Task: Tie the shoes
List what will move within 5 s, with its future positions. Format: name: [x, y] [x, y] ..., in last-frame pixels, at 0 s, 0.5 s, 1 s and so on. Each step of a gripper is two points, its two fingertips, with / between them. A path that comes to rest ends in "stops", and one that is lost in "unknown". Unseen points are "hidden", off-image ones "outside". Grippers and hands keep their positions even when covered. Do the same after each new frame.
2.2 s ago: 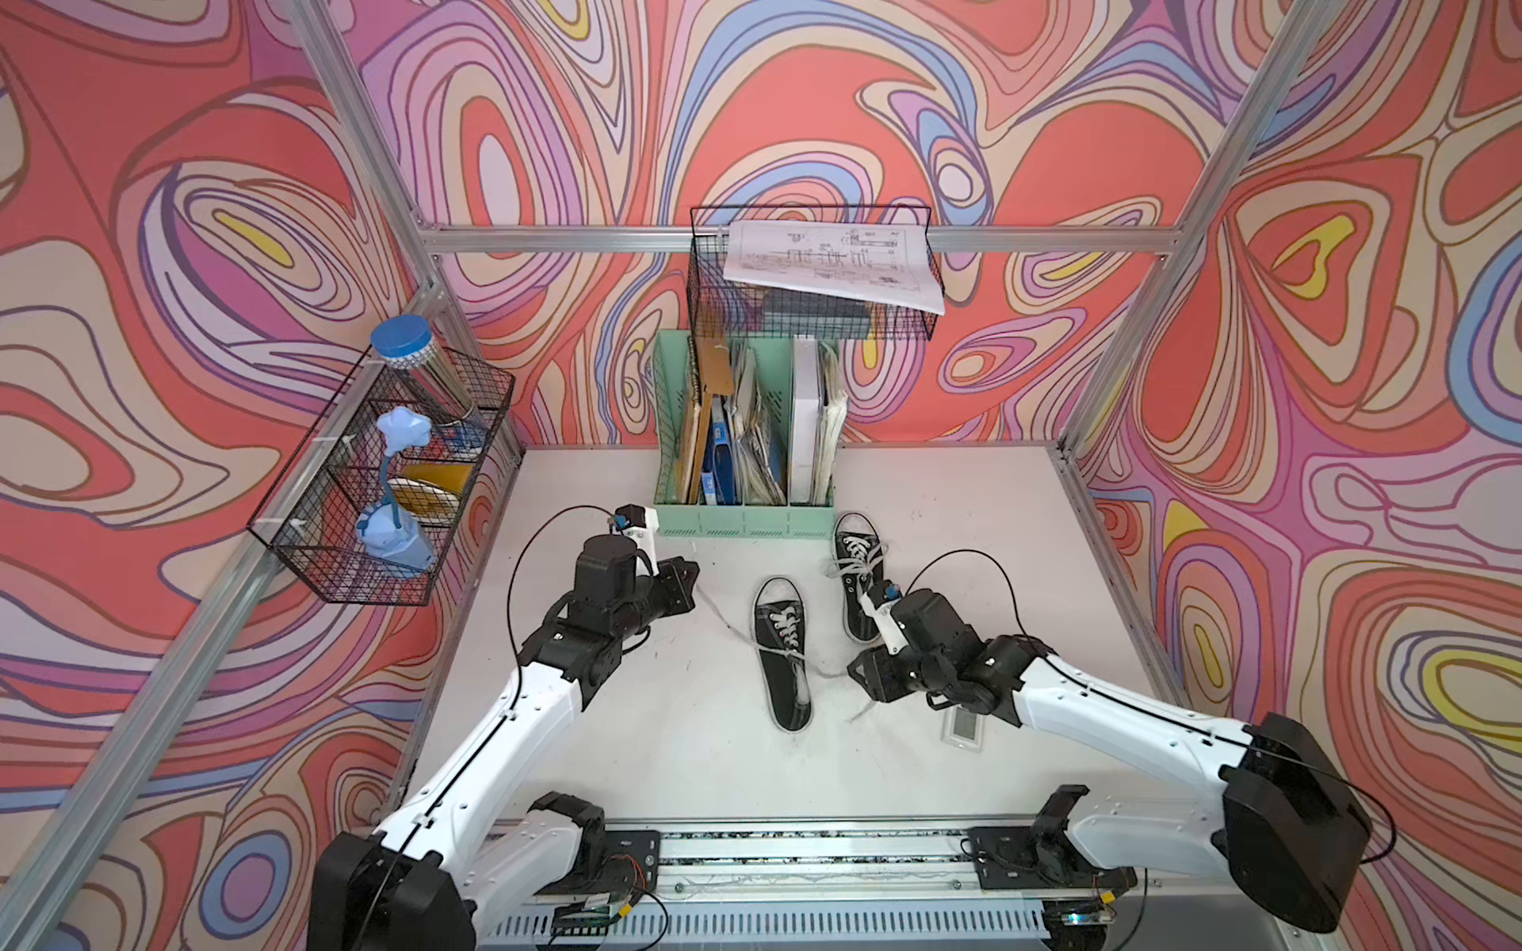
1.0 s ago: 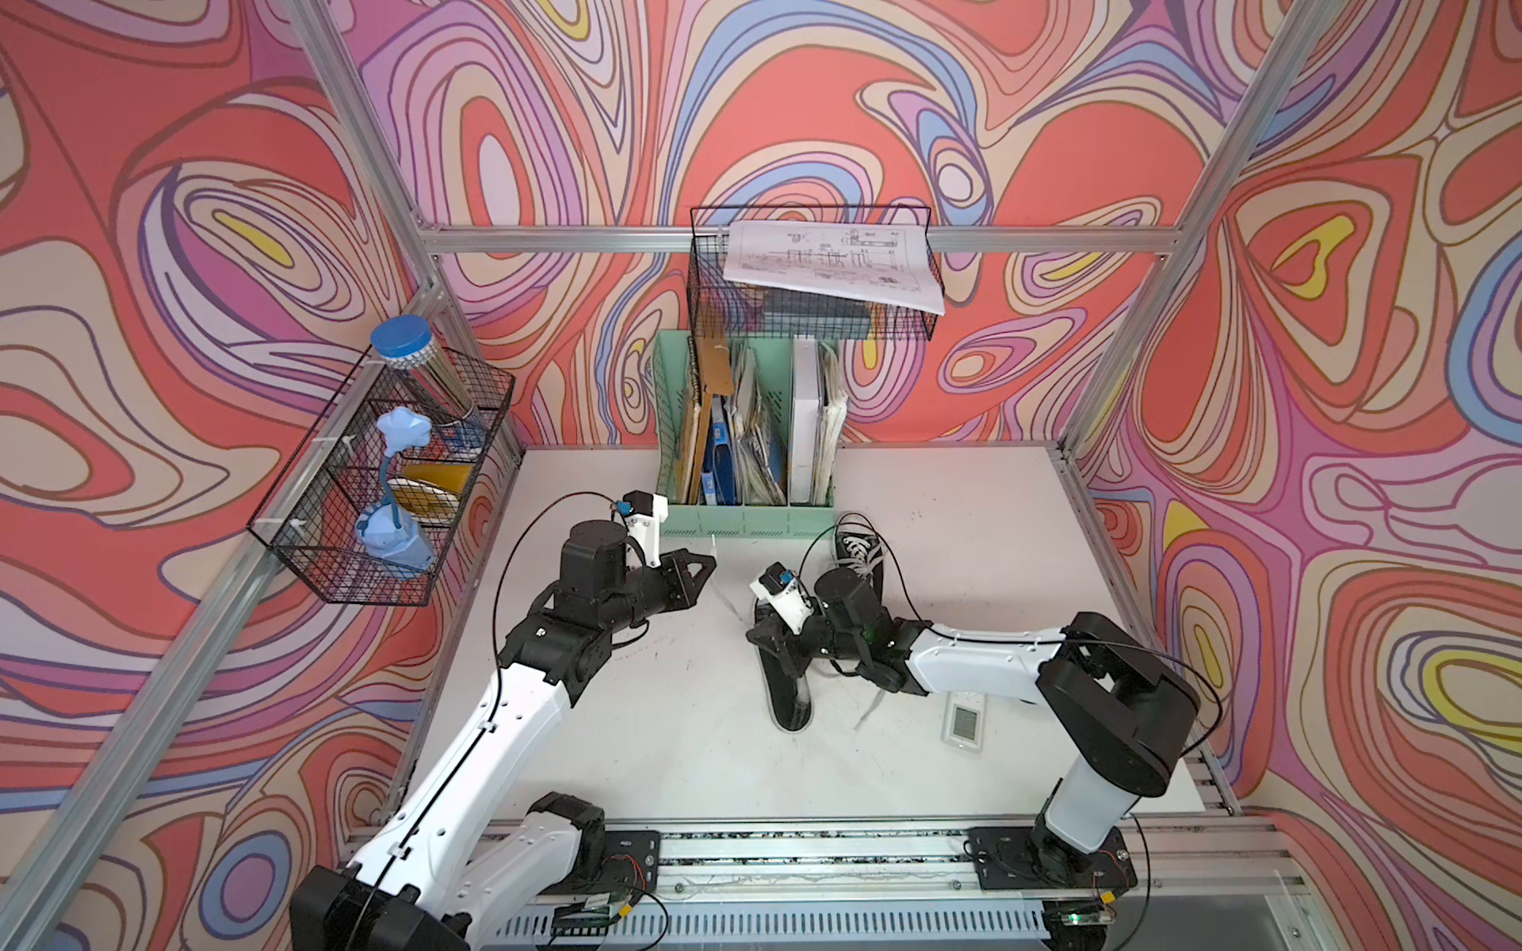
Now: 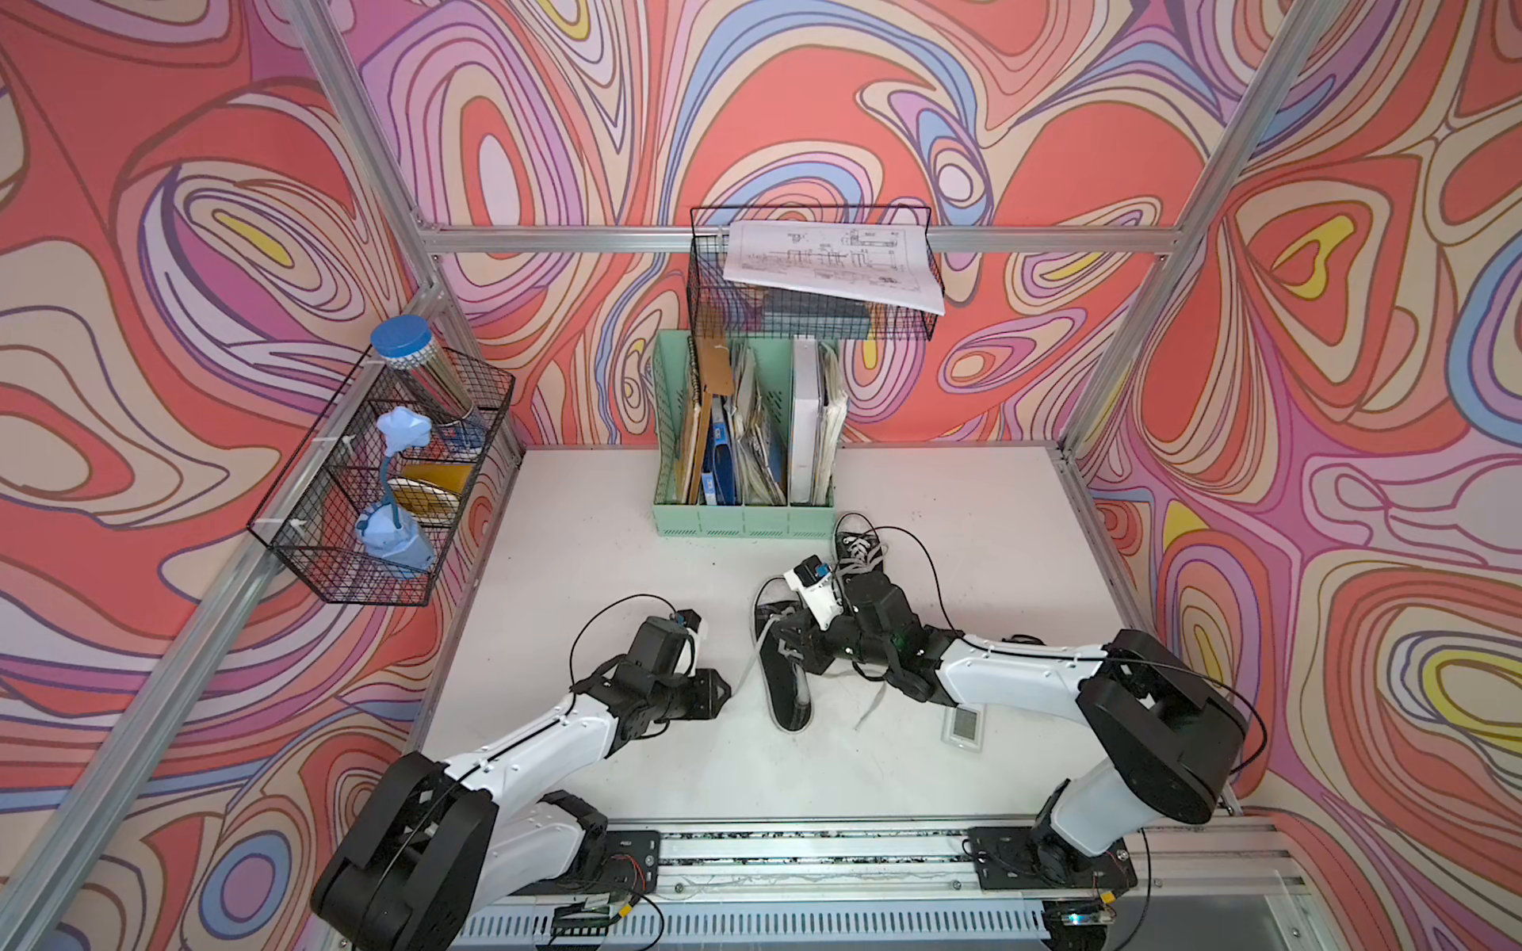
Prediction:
robot's left gripper: [714, 692]/[729, 692] [706, 671]/[734, 674] [753, 652]/[784, 670] [770, 642]/[790, 655] [781, 645]/[785, 648] [783, 645]/[785, 646] [785, 644]/[786, 645] [785, 642]/[787, 643] [784, 643]/[786, 644] stops
robot's right gripper: [774, 628]/[776, 626] [777, 627]/[779, 625] [780, 629]/[782, 628] [777, 631]/[779, 630] [774, 628]/[777, 627] [780, 636]/[792, 629] [851, 660]/[874, 657] [878, 694]/[901, 692] [875, 675]/[878, 674] [815, 588]/[819, 587] [748, 581]/[750, 581]

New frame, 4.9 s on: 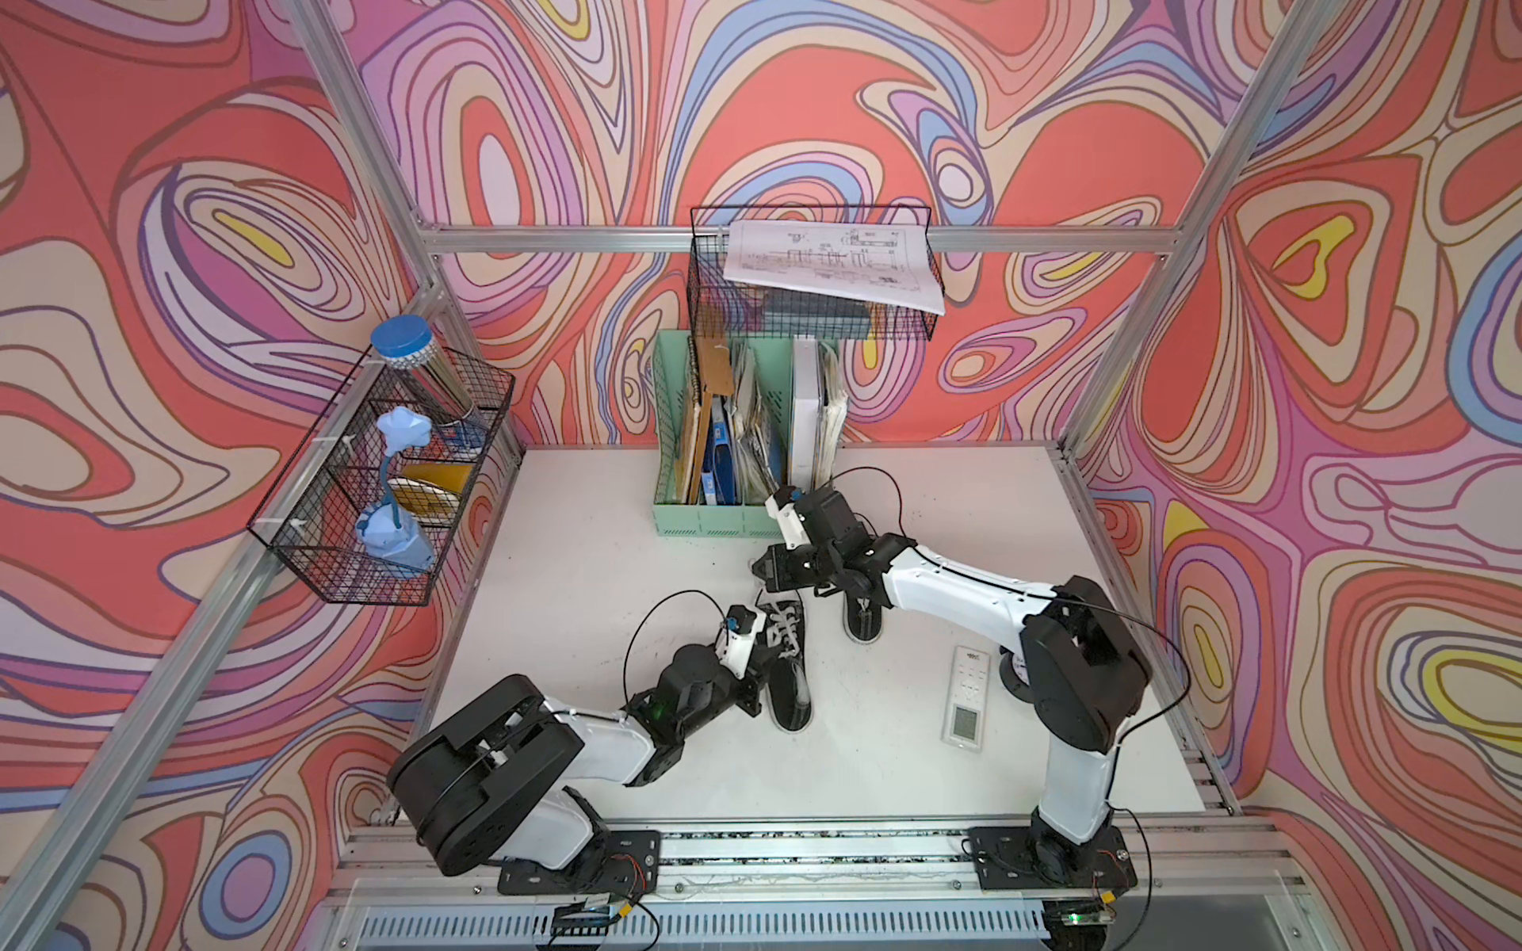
robot's left gripper: [778, 650]/[780, 651] [778, 649]/[780, 650] [780, 644]/[782, 645] [785, 646]/[787, 647] [785, 647]/[787, 648] [783, 647]/[787, 650] [725, 639]/[751, 644] [714, 626]/[741, 629] [725, 626]/[732, 627] [728, 625]/[729, 626] [759, 672]/[760, 672]
robot's right gripper: [755, 569]/[757, 568] [746, 601]/[759, 601] [796, 588]/[811, 587] [769, 624]/[787, 618] [764, 634]/[778, 629] [771, 631]/[773, 631] [773, 630]/[775, 630] [773, 630]/[775, 630] [773, 630]/[775, 630] [769, 616]/[772, 616] [765, 614]/[767, 614]

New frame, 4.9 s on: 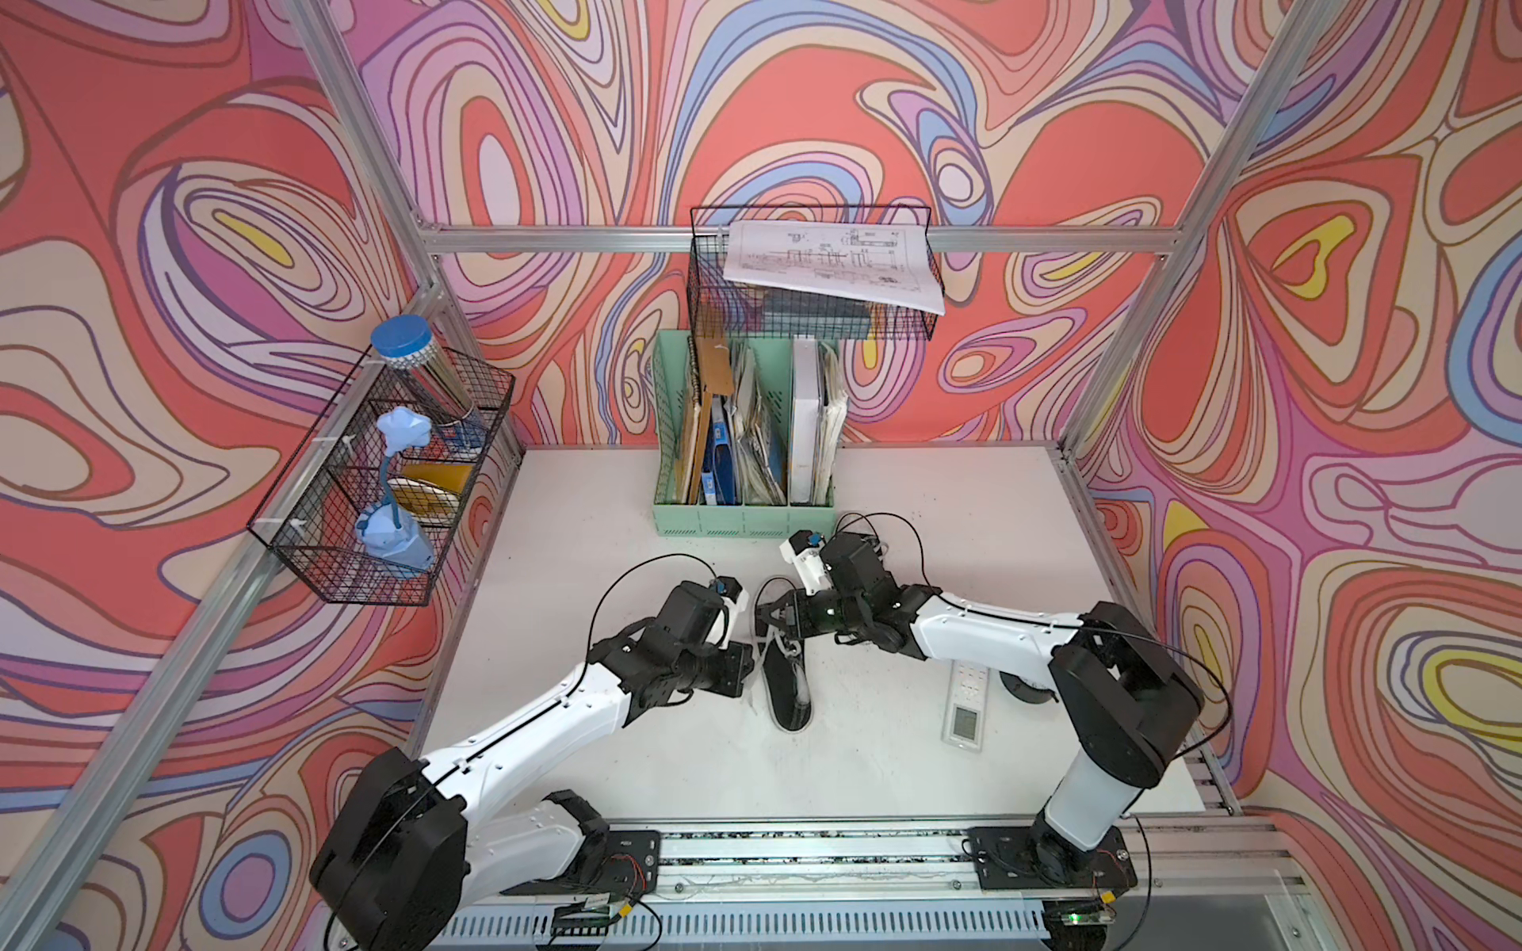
robot's left gripper: [751, 665]/[752, 665] [795, 662]/[796, 663] [823, 663]/[824, 663] [828, 653]/[840, 660] [822, 662]/[848, 679] [844, 689]/[871, 715] [844, 680]/[876, 714] [849, 670]/[880, 707] [863, 665]/[892, 706] [782, 650]/[814, 677] [754, 664]/[788, 688]

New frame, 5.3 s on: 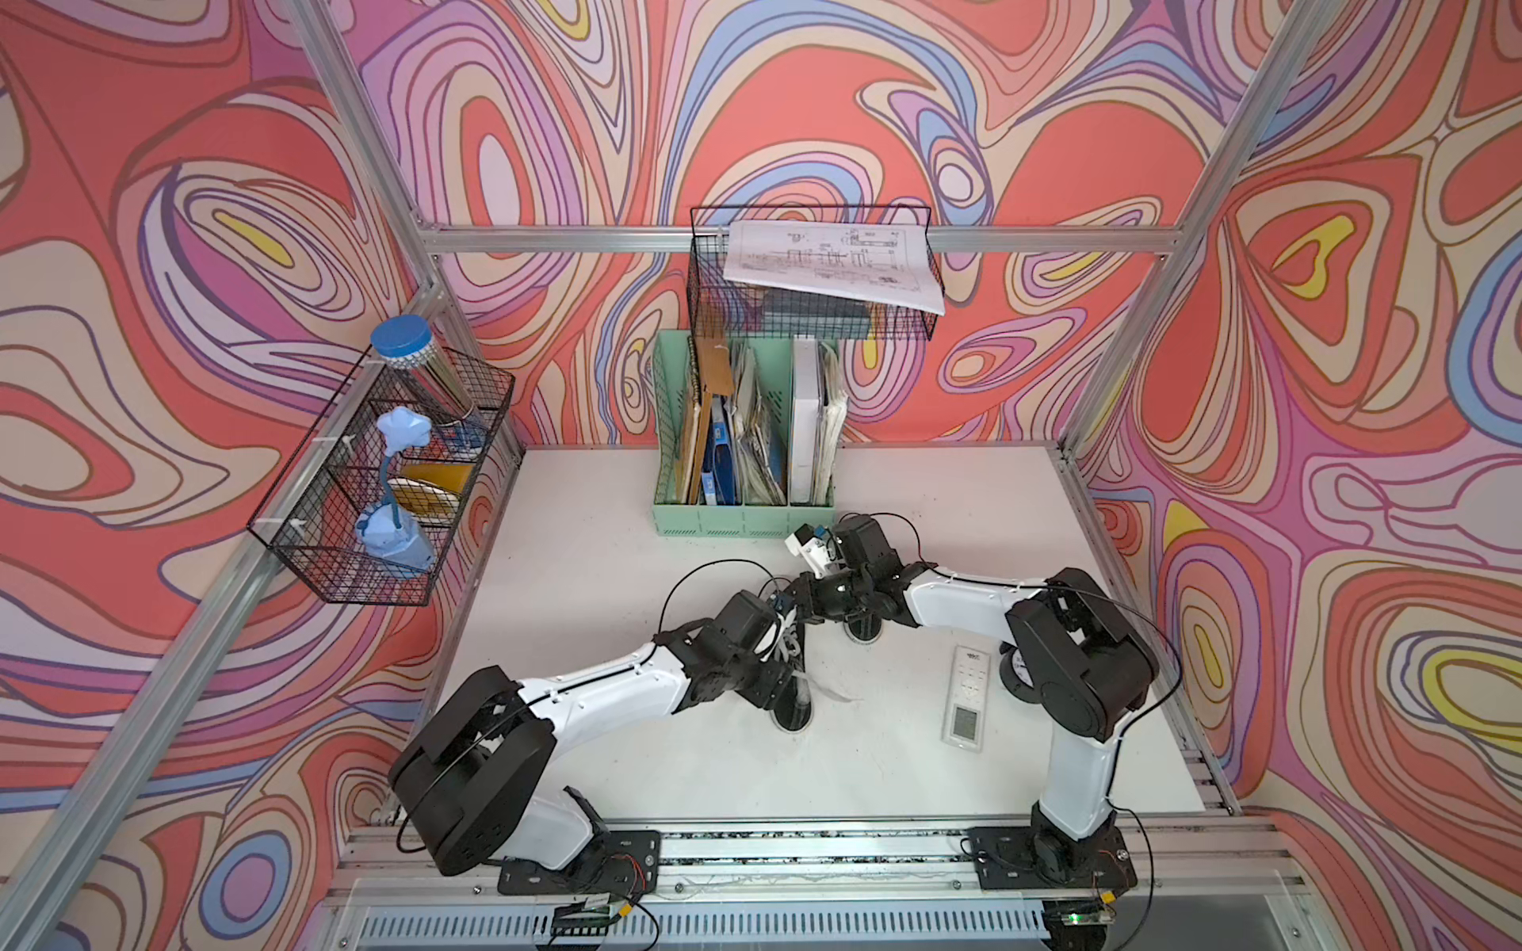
robot's left gripper: [756, 659]/[789, 681] [766, 644]/[793, 658] [772, 634]/[797, 644] [770, 637]/[806, 651] [761, 647]/[804, 665] [766, 650]/[810, 668] [772, 636]/[815, 656] [775, 630]/[819, 654] [749, 633]/[793, 653] [742, 668]/[774, 680] [761, 658]/[787, 667]

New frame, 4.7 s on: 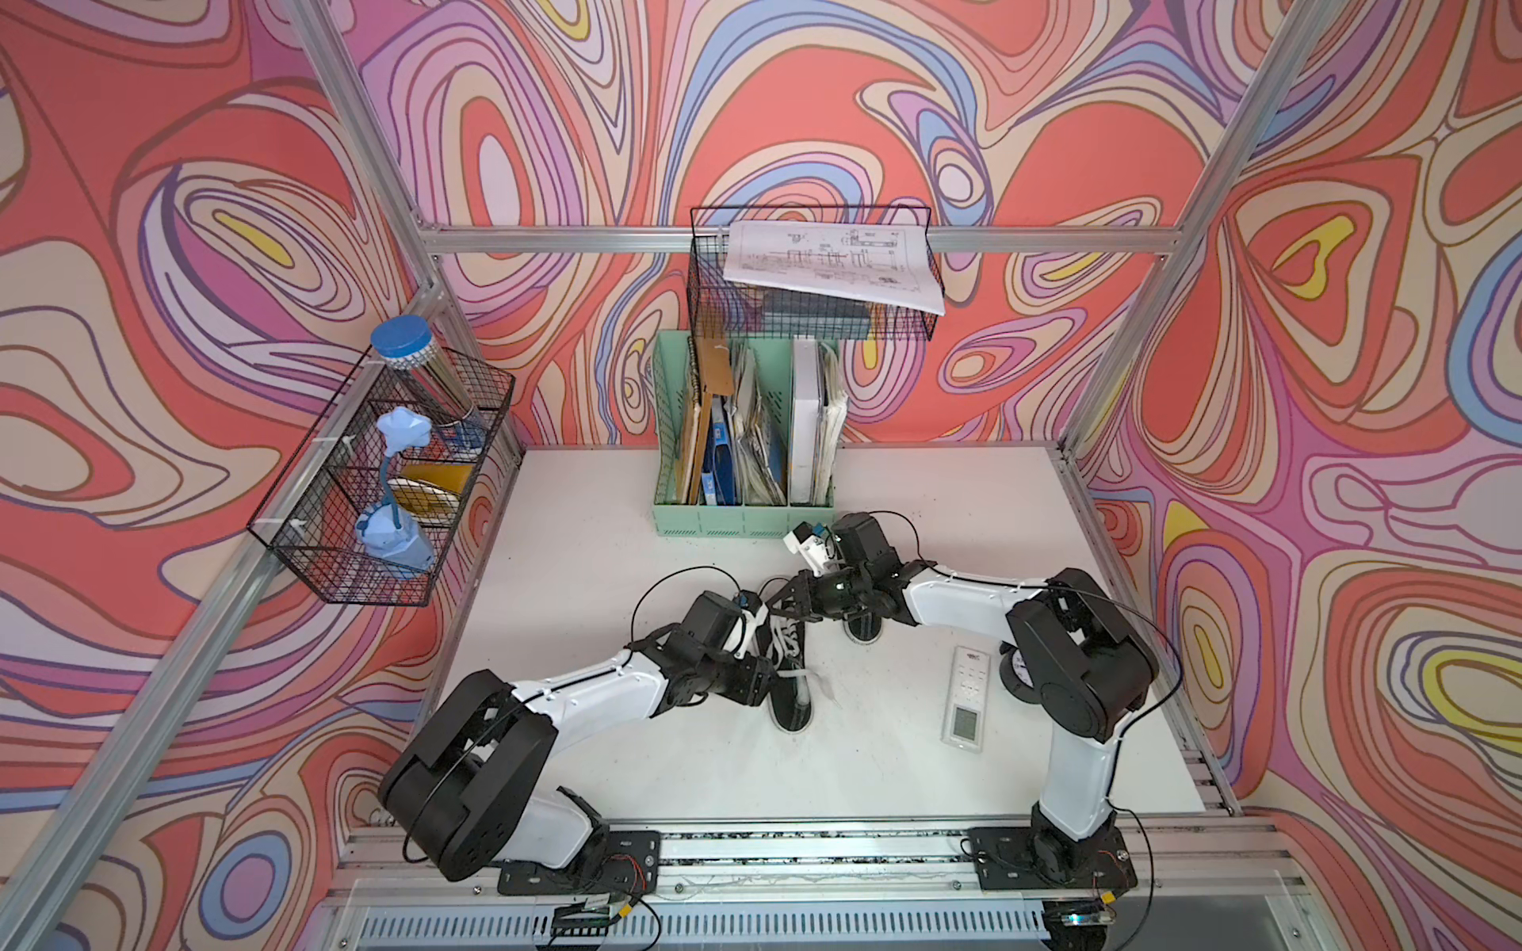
robot's left gripper: [748, 669]/[777, 680] [767, 652]/[792, 661] [768, 643]/[792, 650] [768, 640]/[799, 651] [773, 637]/[796, 642] [778, 640]/[792, 643] stops
robot's right gripper: [766, 608]/[768, 608] [766, 608]/[768, 608] [766, 608]/[768, 608] [766, 607]/[767, 608] [765, 607]/[767, 607] [765, 607]/[767, 607] [765, 605]/[767, 606] [779, 596]/[793, 595] [789, 607]/[812, 603] [777, 632]/[795, 631] [784, 639]/[795, 639]

